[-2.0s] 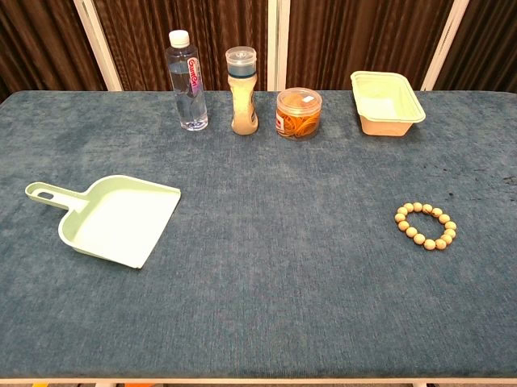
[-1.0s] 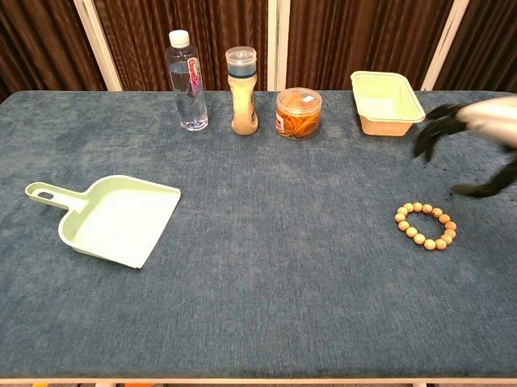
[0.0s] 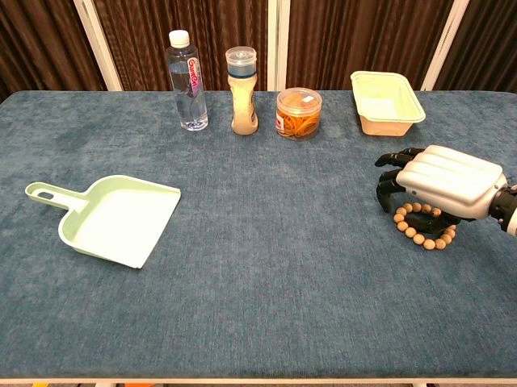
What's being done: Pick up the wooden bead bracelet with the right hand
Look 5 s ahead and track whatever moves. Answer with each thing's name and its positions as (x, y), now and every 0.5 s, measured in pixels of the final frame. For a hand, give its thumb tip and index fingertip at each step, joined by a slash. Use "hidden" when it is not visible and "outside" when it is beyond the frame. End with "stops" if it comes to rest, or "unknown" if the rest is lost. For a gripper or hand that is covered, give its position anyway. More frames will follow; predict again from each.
wooden bead bracelet: (425, 226) (422, 216) (404, 152) (415, 138) (421, 116) (415, 104) (397, 109) (382, 107) (402, 91) (399, 107) (402, 109)
right robot hand: (406, 219)/(388, 211) (406, 206)/(398, 201) (405, 135)/(402, 123) (414, 119)/(413, 110) (440, 69)/(403, 101) (435, 44)/(380, 97) (411, 66)/(382, 104) (426, 46)/(389, 89) (447, 30)/(402, 72) (452, 31)/(393, 85) (424, 59)/(402, 94)

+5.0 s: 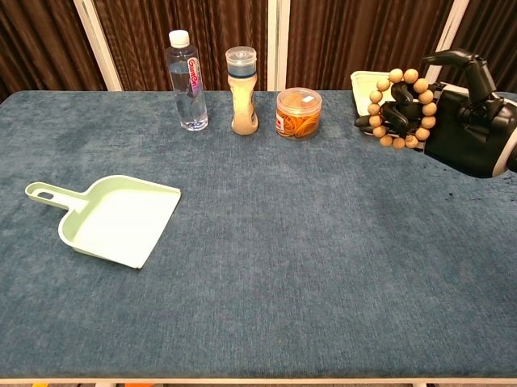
wooden bead bracelet: (402, 109) (405, 107) (400, 102) (399, 97) (396, 95) (390, 99) (389, 99) (398, 84) (394, 64) (401, 64) (415, 66)
right robot hand: (425, 59)/(402, 94) (414, 68)/(405, 95) (411, 68)/(393, 90) (413, 70)/(383, 83) (419, 76)/(380, 78) (421, 86)/(373, 78) (422, 86)/(372, 78) (442, 64)/(383, 63) (504, 1)/(387, 43) (502, 4)/(394, 41) (473, 8)/(416, 47)

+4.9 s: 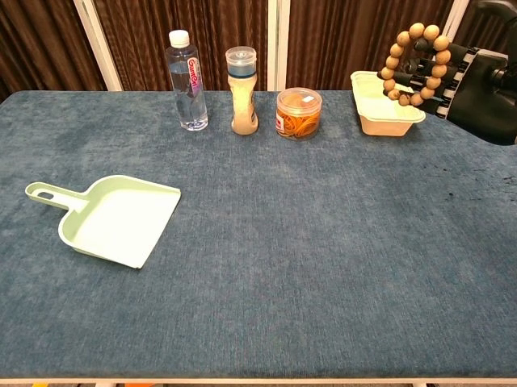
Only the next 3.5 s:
wooden bead bracelet: (415, 65) (415, 71) (413, 75) (409, 75) (408, 73) (402, 70) (401, 69) (405, 98)
right robot hand: (477, 5)/(416, 46) (452, 26)/(417, 57) (435, 42)/(414, 61) (434, 48)/(409, 60) (437, 48)/(404, 55) (443, 70)/(395, 50) (451, 29)/(388, 47) (478, 27)/(388, 83)

